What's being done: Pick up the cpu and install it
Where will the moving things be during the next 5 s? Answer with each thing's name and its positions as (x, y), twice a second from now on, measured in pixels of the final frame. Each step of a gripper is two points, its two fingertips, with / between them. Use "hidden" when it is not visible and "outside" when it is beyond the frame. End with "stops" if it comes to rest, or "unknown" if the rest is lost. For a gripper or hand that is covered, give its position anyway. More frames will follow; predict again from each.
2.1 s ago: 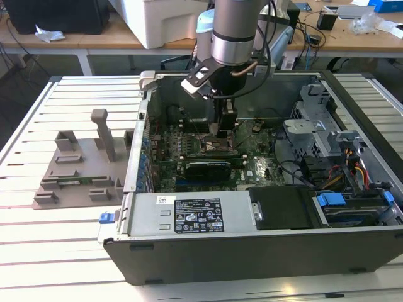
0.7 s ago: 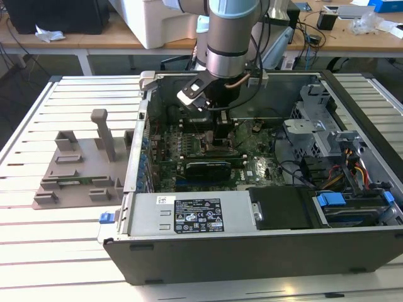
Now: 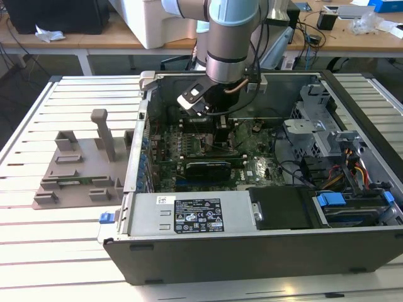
gripper: (216, 148)/(214, 135) (216, 149)/(214, 137) (216, 150)/(214, 138) (216, 150)/(214, 138) (217, 151)/(214, 137) (217, 141)/(215, 127) (218, 126)/(216, 120) (218, 114)/(218, 114) (218, 114)/(218, 113) (219, 114)/(219, 113) (237, 114)/(237, 113)

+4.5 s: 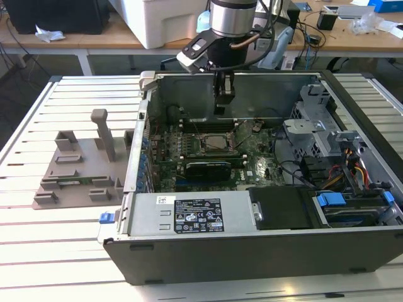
metal CPU socket retention frame: (240, 134) (240, 134) (240, 134) (240, 134) (240, 134) (239, 134) (235, 131) (232, 130) (230, 130) (228, 130) (227, 130)
gripper: (219, 114)/(219, 113) (237, 114)/(237, 113) (252, 116)/(252, 116) (257, 122)/(257, 122) (256, 126)/(256, 126) (252, 127)/(252, 127) (248, 127)/(248, 127) (243, 127)/(243, 127) (239, 127)/(239, 127) (236, 127)/(236, 127) (232, 127)/(232, 127)

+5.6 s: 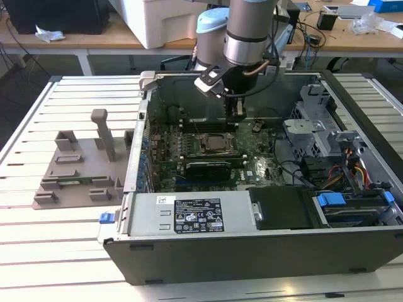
metal CPU socket retention frame: (225, 131) (221, 134) (217, 138) (216, 139) stops
gripper: (227, 130)/(227, 130) (219, 135)/(219, 135) (207, 139)/(207, 138) (202, 140)/(202, 140) (202, 141)/(202, 141) (207, 140)/(207, 140) (209, 136)/(209, 136) (215, 137)/(215, 137) (218, 138)/(218, 138) (219, 129)/(219, 129) (220, 120)/(220, 119)

